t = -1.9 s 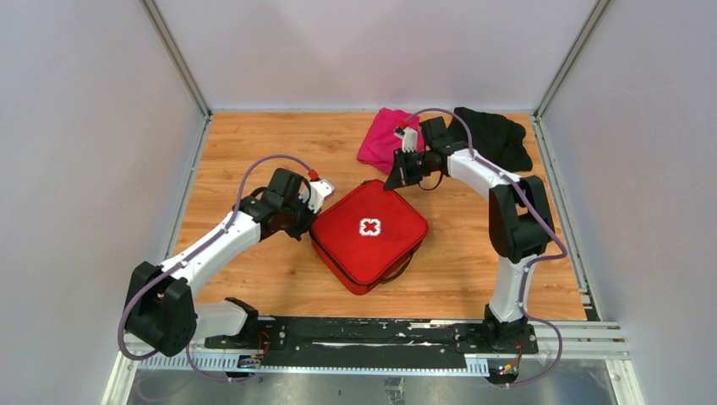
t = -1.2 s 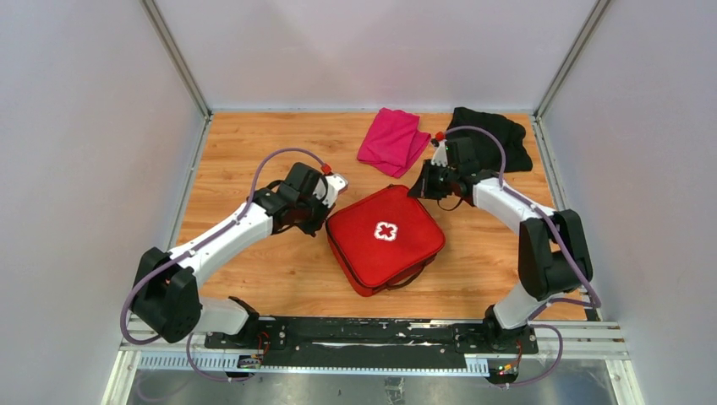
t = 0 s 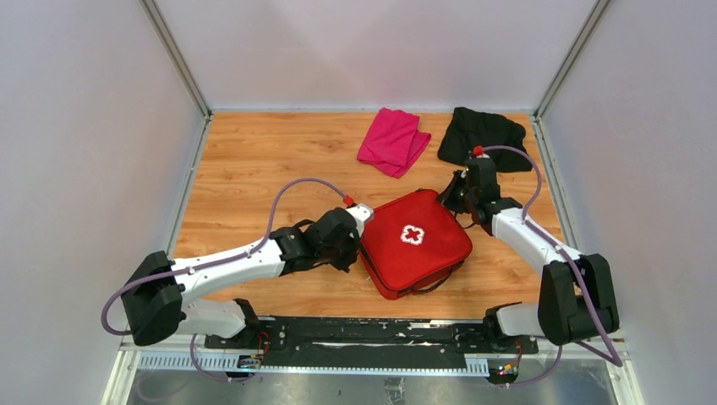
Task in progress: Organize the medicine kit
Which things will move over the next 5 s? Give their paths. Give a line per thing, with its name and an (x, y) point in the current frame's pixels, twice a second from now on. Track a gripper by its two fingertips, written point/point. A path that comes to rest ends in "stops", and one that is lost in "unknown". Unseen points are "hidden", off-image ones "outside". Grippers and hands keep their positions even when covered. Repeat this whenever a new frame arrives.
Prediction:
red first aid kit: (412, 243) (422, 244) (427, 247) (416, 248) (404, 246) (398, 245) (398, 244) (391, 234) (388, 229) stops
robot's left gripper: (355, 259)/(356, 259) (375, 277)/(376, 278) (379, 281)/(380, 282) (357, 263)/(357, 263) (343, 251)/(343, 251) (338, 251)/(338, 251) (340, 254)/(340, 255) (338, 258)/(338, 259) (345, 274)/(345, 274) (359, 277)/(359, 278) (354, 273)/(354, 273)
robot's right gripper: (441, 198)/(441, 198) (452, 201)/(452, 201) (458, 201)/(465, 205) (445, 206)/(457, 205) (395, 270)/(399, 257) (386, 290)/(384, 267) (386, 278)/(385, 267) (388, 263)/(389, 257) (387, 256)/(389, 252) (383, 260)/(386, 252) (401, 243)/(413, 230)

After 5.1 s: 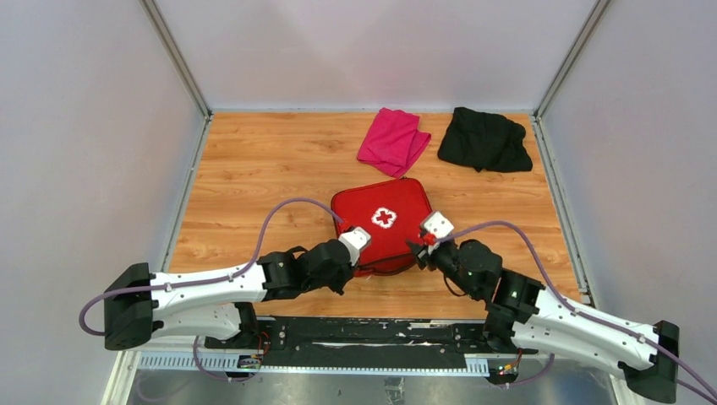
red first aid kit: (384, 226) (375, 220) (371, 217) (372, 220) (376, 228) (377, 228) (377, 228) (376, 225) (374, 219) (373, 216) (369, 215)
robot's left gripper: (353, 273)/(353, 273) (331, 259)/(331, 259) (318, 247)/(319, 247) (316, 239)/(316, 239) (316, 236)/(317, 236) (317, 236)/(317, 237) (319, 237)/(319, 237) (319, 236)/(319, 236) (335, 245)/(335, 245) (355, 266)/(356, 266) (345, 261)/(345, 262)
robot's right gripper: (405, 238)/(417, 226) (415, 172)/(429, 169) (402, 169)/(413, 168) (410, 188)/(418, 187) (420, 199)/(437, 192) (389, 282)/(387, 257) (382, 284)/(377, 264) (376, 270)/(375, 265) (367, 263)/(366, 258) (362, 257)/(363, 252) (375, 252)/(380, 238)

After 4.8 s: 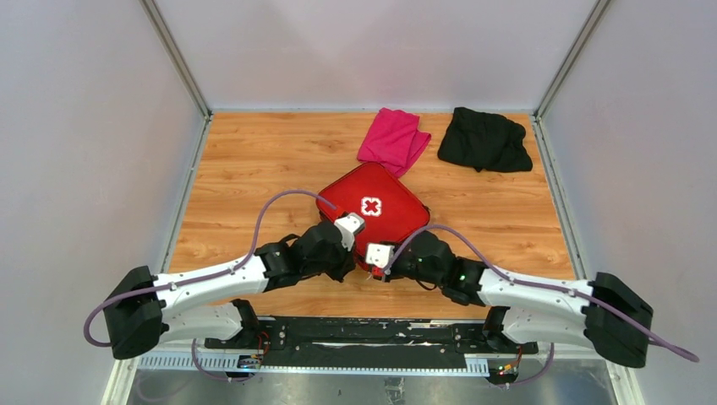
red first aid kit: (373, 216) (365, 215) (357, 214) (353, 215) (354, 221) (357, 225) (357, 225) (357, 224) (353, 220) (349, 216) (348, 214)
robot's left gripper: (354, 265)/(355, 265) (331, 256)/(331, 257) (313, 252)/(313, 252) (308, 251)/(309, 251) (300, 241)/(300, 241) (299, 236)/(300, 236) (299, 236)/(300, 236) (299, 236)/(300, 236) (300, 237)/(300, 237) (301, 241)/(301, 241) (307, 246)/(307, 246)
robot's right gripper: (368, 261)/(370, 249) (396, 217)/(407, 207) (400, 173)/(413, 170) (366, 159)/(376, 156) (390, 178)/(395, 176) (419, 196)/(430, 192) (360, 269)/(362, 250) (350, 271)/(350, 254) (354, 255)/(355, 248) (351, 250)/(353, 245) (354, 247)/(356, 243)

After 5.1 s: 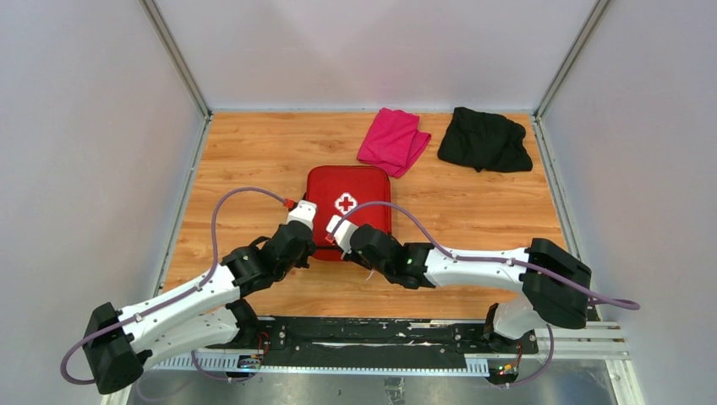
red first aid kit: (347, 214) (342, 214) (337, 214) (337, 214) (339, 216) (346, 218) (352, 221) (353, 224) (356, 229) (360, 234) (364, 238)
robot's left gripper: (307, 247)/(307, 247) (299, 252)/(299, 252) (289, 249)/(290, 249) (293, 250)/(293, 251) (307, 260)/(308, 261) (333, 262)/(333, 262) (335, 263)/(335, 263) (321, 262)/(321, 262) (302, 251)/(303, 251) (306, 243)/(307, 243) (309, 244)/(309, 244)
robot's right gripper: (354, 247)/(356, 242) (351, 245)/(353, 240) (345, 245)/(348, 241) (344, 246)/(347, 242) (346, 246)/(348, 242) (355, 254)/(358, 250) (379, 217)/(391, 208) (373, 162)/(383, 157) (379, 183)/(384, 180) (414, 221)/(422, 216) (373, 275)/(372, 252)

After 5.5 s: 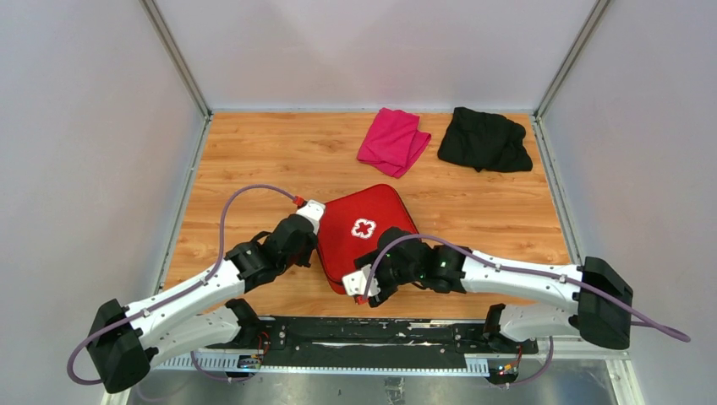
red first aid kit: (365, 238) (364, 236) (363, 235) (361, 233) (359, 227) (358, 225) stops
robot's left gripper: (309, 245)/(309, 245) (310, 246)/(310, 246) (312, 254)/(312, 254) (315, 263)/(316, 263) (319, 271)/(319, 271) (326, 278)/(326, 278) (332, 280)/(332, 280) (334, 280)/(334, 280) (353, 300)/(353, 300) (339, 284)/(340, 285) (295, 234)/(317, 240)
robot's right gripper: (366, 287)/(358, 266) (359, 277)/(355, 262) (354, 274)/(353, 261) (354, 273)/(354, 260) (359, 264)/(359, 253) (359, 263)/(359, 252) (359, 263)/(361, 252) (358, 263)/(361, 252) (352, 257)/(356, 249) (353, 254)/(358, 246) (368, 236)/(378, 227)

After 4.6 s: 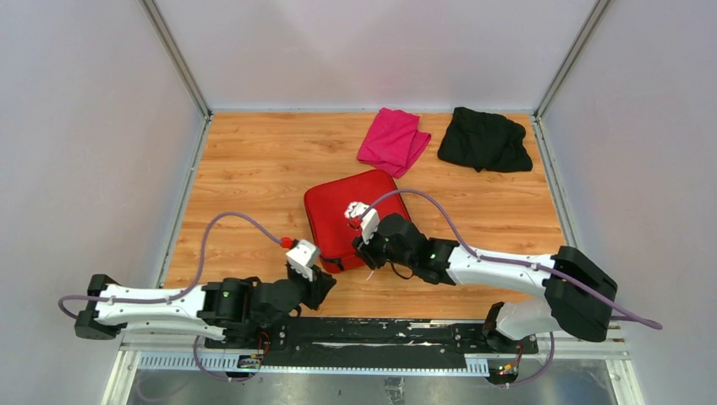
robot's left gripper: (332, 275)/(336, 278) (292, 227)/(316, 231) (309, 178)/(336, 185) (320, 179)/(344, 189) (304, 212)/(331, 220) (295, 211)/(325, 217) (298, 216)/(326, 221) (299, 217)/(327, 222) (305, 217)/(329, 221) stops
robot's right gripper: (355, 252)/(361, 243) (370, 237)/(381, 230) (372, 249)/(385, 246) (384, 237)/(398, 236) (398, 222)/(414, 217) (383, 267)/(397, 255) (360, 278)/(374, 269) (363, 268)/(369, 266) (373, 268)/(373, 268) (390, 268)/(390, 268) (381, 273)/(393, 264)

